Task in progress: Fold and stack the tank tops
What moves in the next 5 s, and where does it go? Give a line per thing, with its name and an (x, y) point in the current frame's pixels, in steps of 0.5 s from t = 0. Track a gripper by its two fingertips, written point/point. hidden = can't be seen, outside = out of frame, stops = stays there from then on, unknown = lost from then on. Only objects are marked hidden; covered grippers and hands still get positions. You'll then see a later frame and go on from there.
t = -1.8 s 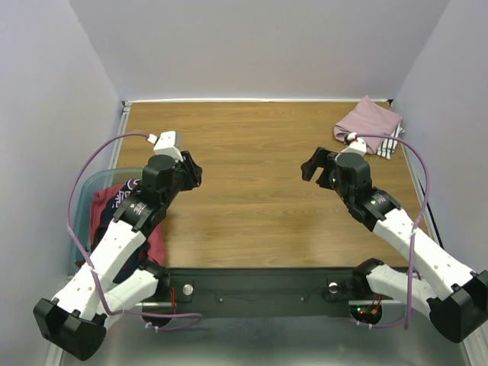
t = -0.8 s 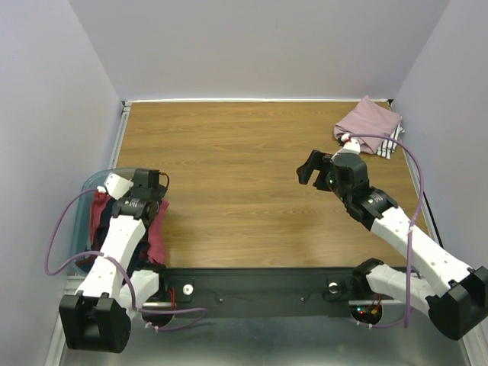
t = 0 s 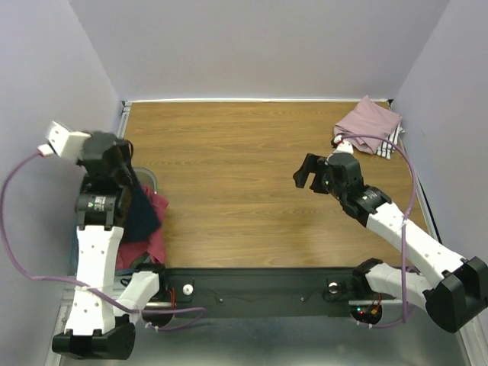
navy tank top with number 23: (128, 200) (175, 177) (225, 181) (246, 183) (246, 183) (246, 183) (246, 183) (247, 181) (249, 176) (250, 174) (247, 172)
robot's left gripper: (112, 136)/(112, 136) (227, 81)/(228, 81) (207, 153)/(217, 147) (208, 179)/(219, 171) (183, 144)/(200, 130) (202, 208)/(212, 201) (213, 237)/(225, 228) (210, 233)/(219, 226) (229, 180)/(229, 180) (230, 139)/(230, 139) (232, 132)/(232, 132)
robot's right gripper: (294, 174)/(318, 178) (301, 155)/(326, 161) (299, 166)/(324, 172) (287, 192)/(308, 198) (313, 152)/(332, 164) (307, 155)/(319, 163) (309, 157)/(317, 162) (310, 154)/(317, 159) (309, 153)/(318, 159) (309, 170)/(322, 179) (295, 178)/(309, 186)

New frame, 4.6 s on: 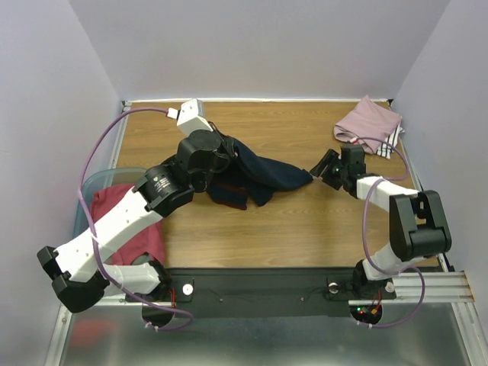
navy tank top with number 23: (250, 174) (246, 172) (247, 169) (250, 167) (250, 172) (249, 175) (249, 175) (249, 175) (249, 175) (251, 170) (250, 144)
robot's left gripper: (230, 139)/(230, 139) (232, 132)/(232, 132) (230, 128)/(230, 128) (202, 125)/(202, 125) (192, 151)/(192, 151) (192, 150)/(192, 150) (193, 150)/(193, 150) (194, 150)/(194, 150) (194, 149)/(194, 149) (194, 148)/(194, 148) (177, 106)/(177, 106)
robot's right gripper: (310, 172)/(321, 180) (294, 179)/(308, 187) (306, 176)/(306, 176) (316, 152)/(332, 157) (316, 172)/(333, 177) (318, 182)/(332, 187) (316, 181)/(327, 185) (313, 179)/(323, 183) (313, 176)/(318, 178) (317, 170)/(317, 170) (345, 101)/(345, 101)

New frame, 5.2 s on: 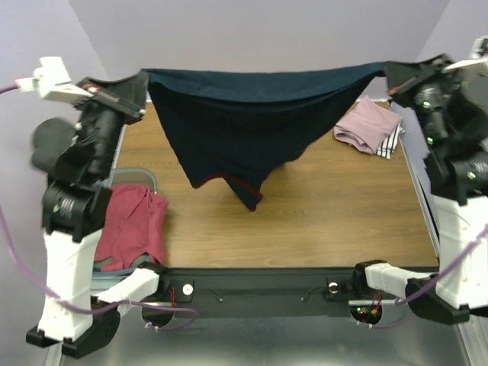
navy tank top with number 23: (248, 124) (267, 138) (246, 133) (249, 106) (252, 144) (254, 161) (261, 168) (263, 174) stops
robot's left gripper: (145, 72)/(145, 72) (122, 55)/(122, 55) (182, 15)/(182, 15) outside (192, 163)/(192, 163) (189, 203)/(189, 203) (204, 217)/(204, 217) (207, 233)/(216, 225) (198, 183)/(210, 174) (186, 147)/(195, 141) (188, 152)/(195, 148)
robot's right gripper: (390, 59)/(390, 59) (447, 35)/(447, 35) (331, 38)/(331, 38) outside (333, 150)/(333, 150) (339, 201)/(339, 201) (357, 202)/(357, 202) (356, 199)/(365, 211) (306, 182)/(317, 188) (224, 218)/(230, 217) (203, 241)/(209, 238)

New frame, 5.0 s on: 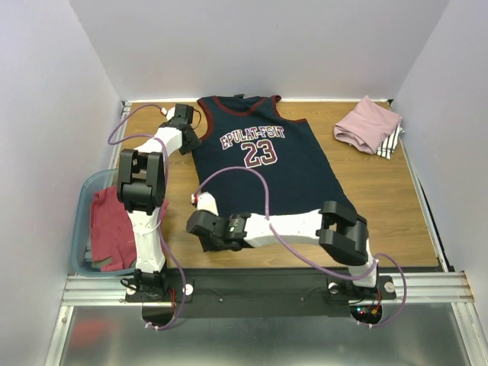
navy tank top with number 23: (262, 175) (262, 175) (262, 175) (262, 175) (262, 176) (265, 178) (266, 179) (266, 179) (261, 180) (244, 183) (246, 182)
robot's left gripper: (188, 152)/(195, 148) (189, 151)/(196, 147) (190, 151)/(195, 147) (190, 151)/(195, 147) (189, 150)/(195, 147) (187, 148)/(196, 142) (184, 161)/(192, 155) (188, 161)/(194, 156) (189, 156)/(189, 156) (167, 151)/(167, 151) (190, 133)/(190, 133)
robot's right gripper: (203, 241)/(209, 238) (207, 245)/(213, 242) (206, 245)/(212, 241) (206, 247)/(213, 242) (217, 245)/(217, 245) (225, 243)/(225, 243) (230, 242)/(230, 242) (229, 242)/(229, 242) (223, 249)/(223, 249) (189, 255)/(189, 255) (216, 239)/(216, 239)

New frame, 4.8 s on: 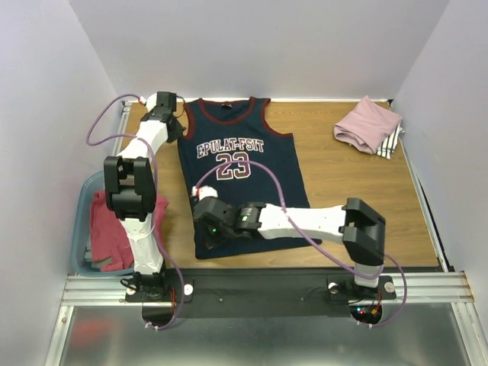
navy tank top with number 23: (244, 182) (249, 182) (253, 181) (254, 181) (254, 181) (254, 181) (254, 181) (257, 183) (260, 187) stops
robot's left gripper: (177, 137)/(177, 137) (212, 137)/(212, 137) (221, 138)/(221, 138) (221, 133)/(232, 128) (248, 167)/(251, 166) (268, 208)/(271, 208) (262, 223)/(264, 223) (264, 229)/(266, 230) (260, 237)/(262, 237) (253, 238)/(263, 242) (305, 250)/(318, 256)
robot's right gripper: (203, 244)/(203, 244) (234, 241)/(234, 241) (246, 241)/(246, 241) (251, 229)/(268, 226) (294, 164)/(309, 168) (299, 143)/(311, 147) (290, 140)/(299, 143) (300, 145)/(301, 145) (312, 156)/(313, 156) (311, 156)/(320, 159) (317, 155)/(325, 158)

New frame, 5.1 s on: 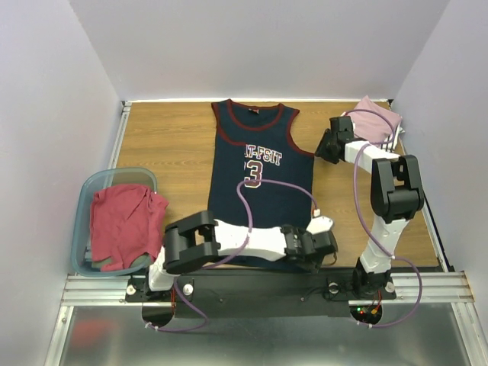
navy tank top with number 23: (259, 190) (259, 190) (259, 190) (259, 190) (259, 190) (259, 190) (259, 190) (258, 189) (253, 187) (249, 186) (246, 185)
robot's left gripper: (302, 259)/(316, 266) (306, 262)/(320, 268) (308, 268)/(317, 273) (311, 268)/(312, 269) (303, 264)/(303, 264) (304, 259)/(304, 259) (303, 259)/(303, 259) (299, 259)/(299, 259) (283, 259)/(283, 259) (262, 263)/(262, 263) (251, 265)/(251, 265)
robot's right gripper: (318, 154)/(326, 158) (317, 151)/(326, 155) (319, 150)/(327, 155) (318, 151)/(326, 155) (313, 151)/(322, 156) (313, 151)/(319, 154) (311, 154)/(317, 157) (313, 155)/(313, 156) (302, 143)/(303, 143) (269, 136)/(270, 136) (255, 140)/(256, 140)

